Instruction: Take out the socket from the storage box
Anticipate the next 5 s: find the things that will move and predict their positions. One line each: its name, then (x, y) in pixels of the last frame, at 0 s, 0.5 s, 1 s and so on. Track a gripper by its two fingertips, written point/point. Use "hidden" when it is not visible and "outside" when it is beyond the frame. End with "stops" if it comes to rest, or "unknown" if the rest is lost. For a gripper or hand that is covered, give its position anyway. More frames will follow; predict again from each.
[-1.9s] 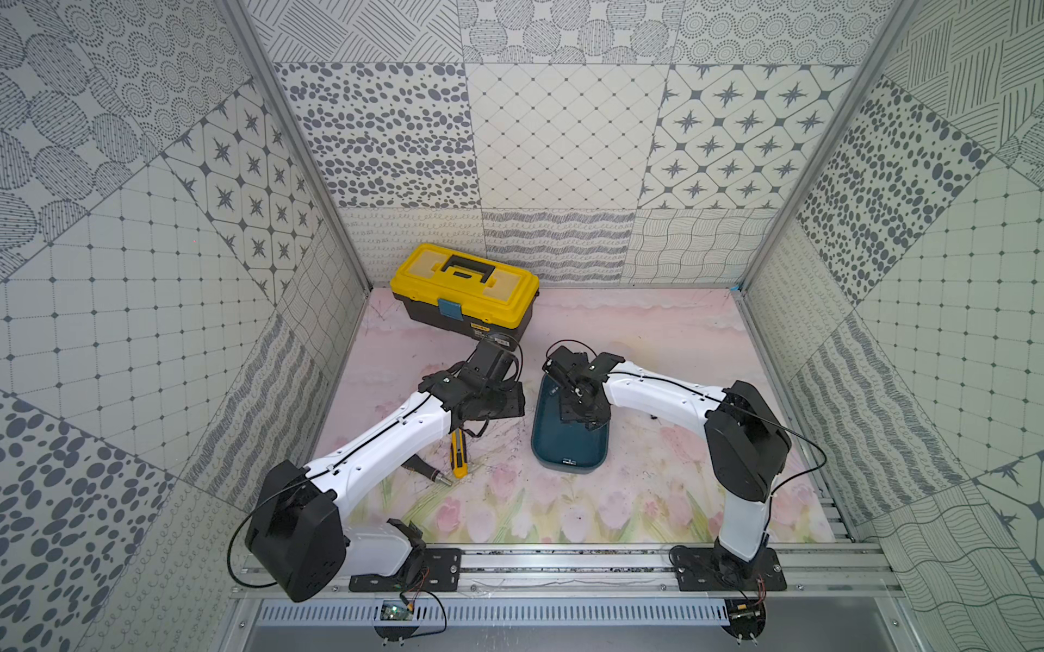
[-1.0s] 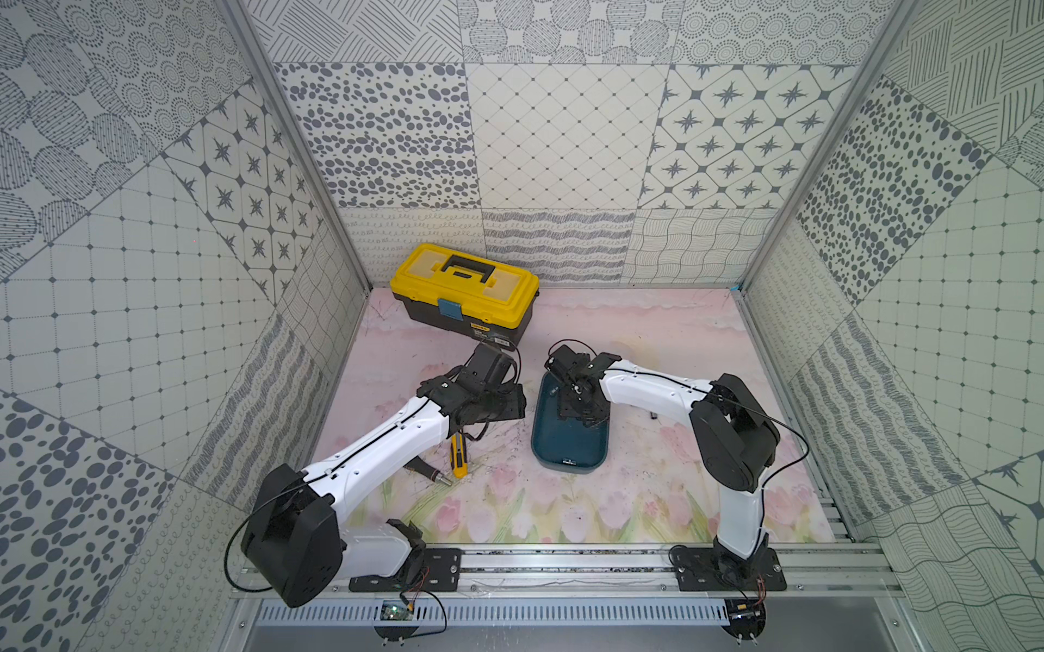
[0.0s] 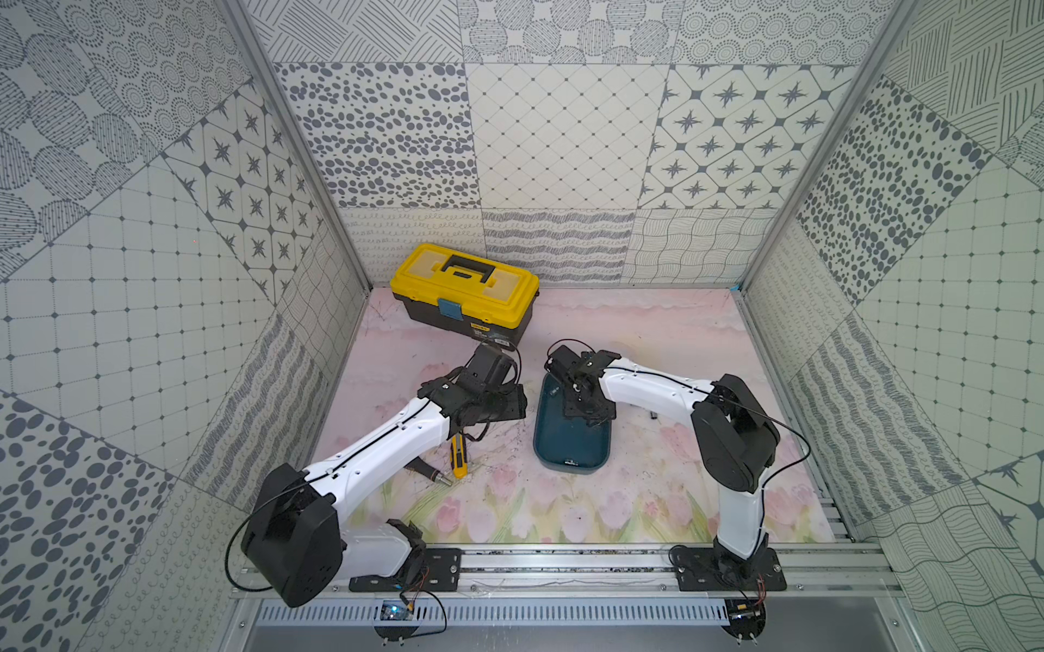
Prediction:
left gripper: (524, 412)/(524, 398) (524, 412)/(524, 398) (526, 414)/(526, 399) (535, 421)/(535, 407) (543, 426)/(541, 416) (548, 422)/(544, 417) (552, 422)/(547, 418) (553, 426)/(548, 421) stops

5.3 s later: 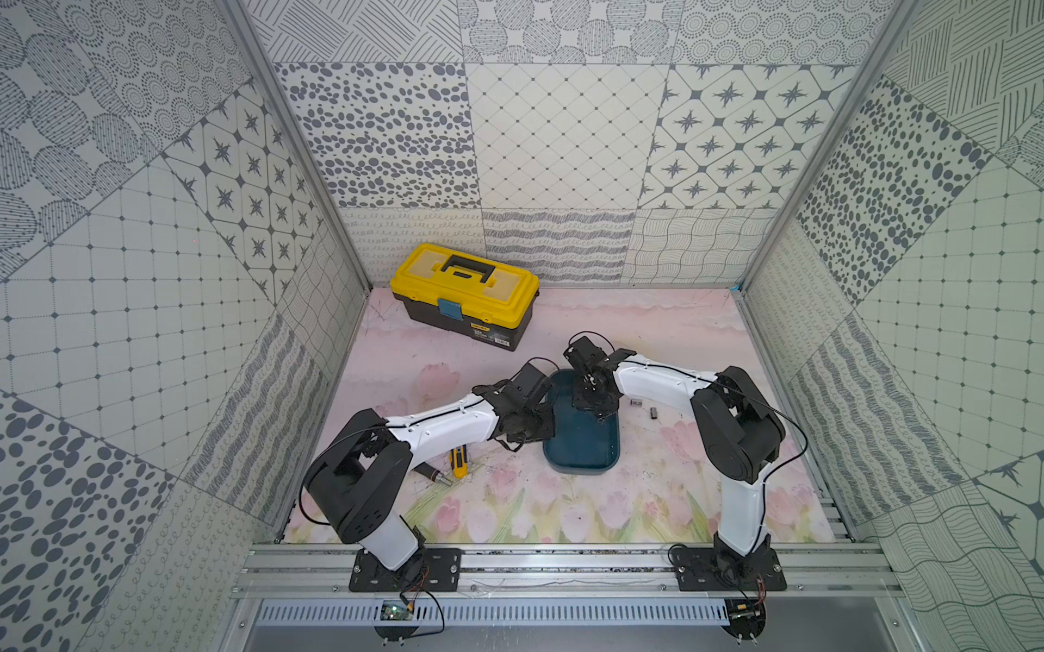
left gripper: (551, 432)/(546, 427) (555, 430)/(550, 419) (555, 427)/(551, 412) (554, 425)/(551, 411) (553, 424)/(551, 409) (552, 421)/(550, 406) (555, 418)/(554, 404) (579, 415)/(579, 402) (595, 420)/(599, 407) stops
right gripper: (581, 403)/(581, 398) (581, 403)/(581, 398) (618, 383)/(618, 378) (642, 402)/(643, 397) (662, 421)/(664, 416) (664, 422)/(665, 416) (664, 419)/(664, 409) stops

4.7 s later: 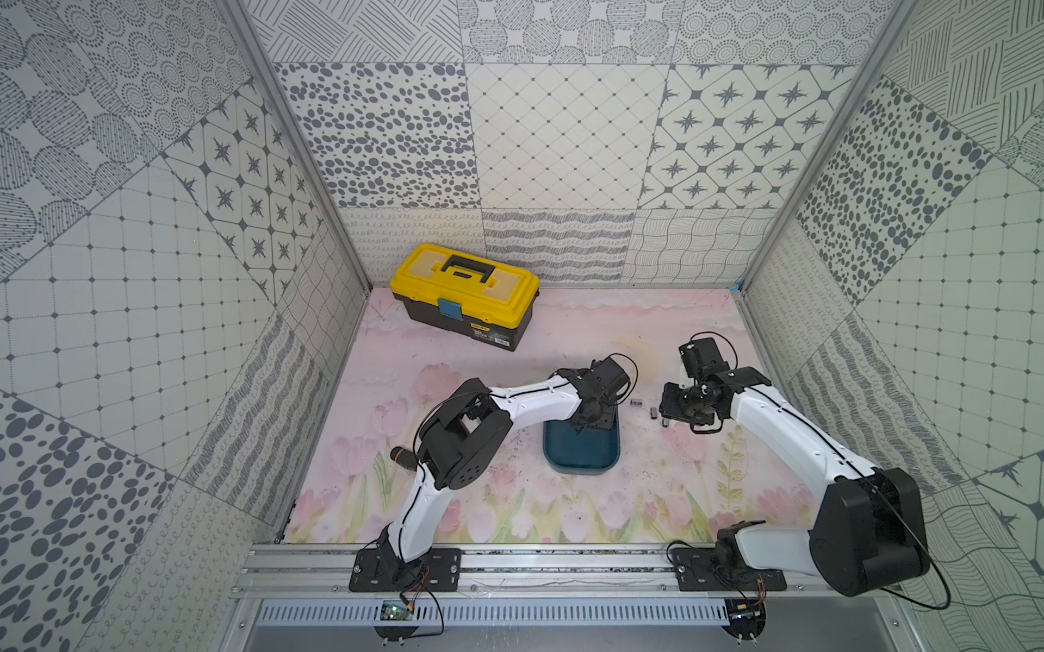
left gripper: (597, 421)/(600, 411) (597, 418)/(600, 412) (594, 409)/(597, 405) (562, 394)/(565, 389) (535, 393)/(538, 388) (525, 400)/(530, 395) (523, 401)/(529, 396) (525, 397)/(533, 392) (530, 387)/(536, 380) (530, 394)/(533, 385) (531, 405)/(532, 394)
right gripper: (661, 412)/(662, 401) (662, 412)/(663, 401) (661, 412)/(663, 401) (660, 411)/(661, 401) (659, 412)/(661, 401) (659, 412)/(661, 401) (658, 412)/(660, 401) (655, 412)/(656, 401) (636, 397)/(641, 387) (590, 390)/(593, 379) (563, 393)/(565, 382)

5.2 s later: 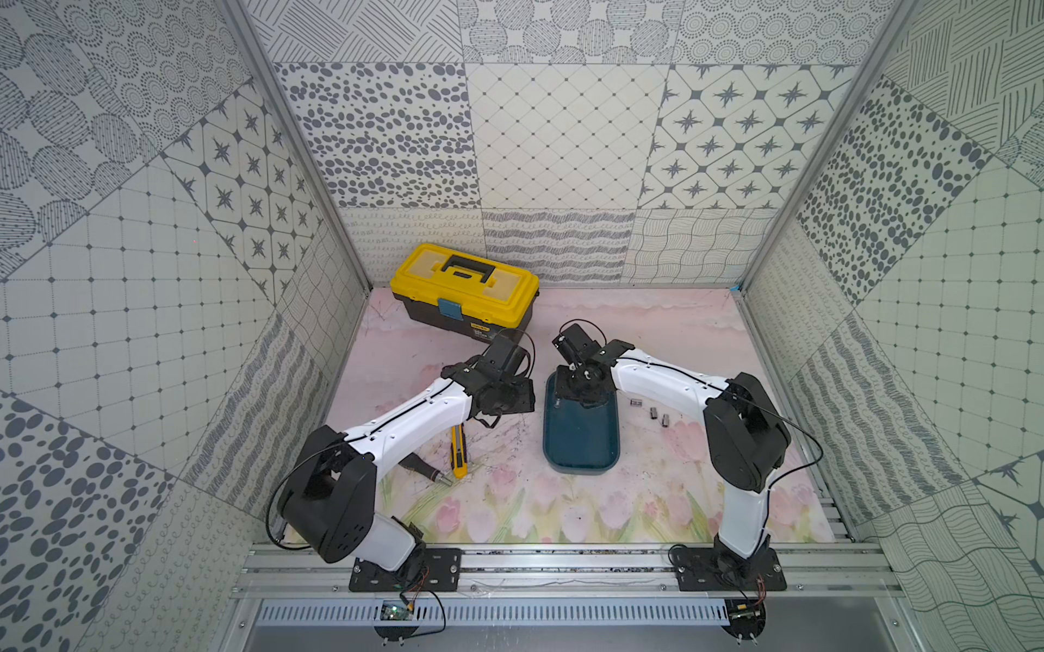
right gripper: (558, 396)/(559, 385) (556, 401)/(556, 390) (555, 404)/(556, 394) (555, 403)/(556, 396) (555, 403)/(556, 398) (573, 397)/(574, 392) (608, 385)/(608, 381) (630, 412)/(630, 407) (639, 425)/(639, 420) stops

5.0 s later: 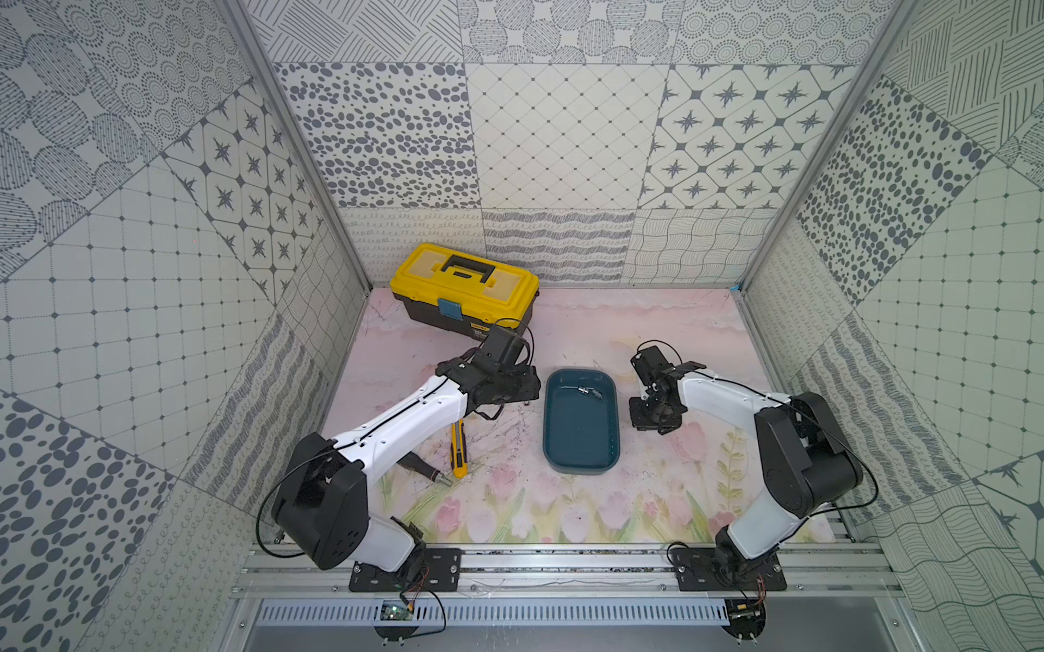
left gripper: (538, 396)/(538, 385) (558, 402)/(558, 391) (577, 408)/(578, 397) (590, 411)/(594, 402) (588, 404)/(593, 396) stops
right gripper: (643, 427)/(643, 419) (645, 418)/(645, 409) (646, 410)/(647, 400) (639, 405)/(641, 396) stops

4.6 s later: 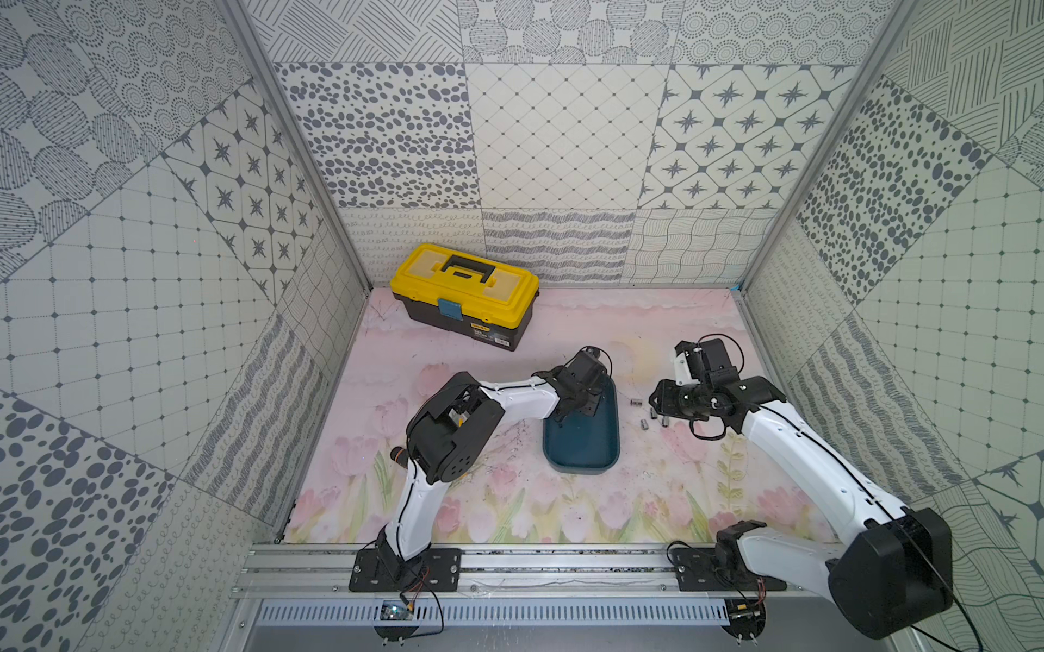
left gripper: (584, 396)/(587, 391) (580, 401)/(584, 396) (552, 406)/(555, 401) (522, 413)/(525, 408) (511, 418)/(515, 414) (509, 418)/(513, 412) (510, 418)/(515, 410) stops
right gripper: (649, 404)/(651, 394) (639, 402)/(642, 393) (632, 398)/(634, 390) (625, 396)/(627, 388) (618, 398)/(620, 389) (612, 401)/(613, 391) (607, 400)/(609, 391) (600, 398)/(602, 388) (582, 396)/(584, 386) (576, 401)/(576, 391) (576, 399)/(576, 390)

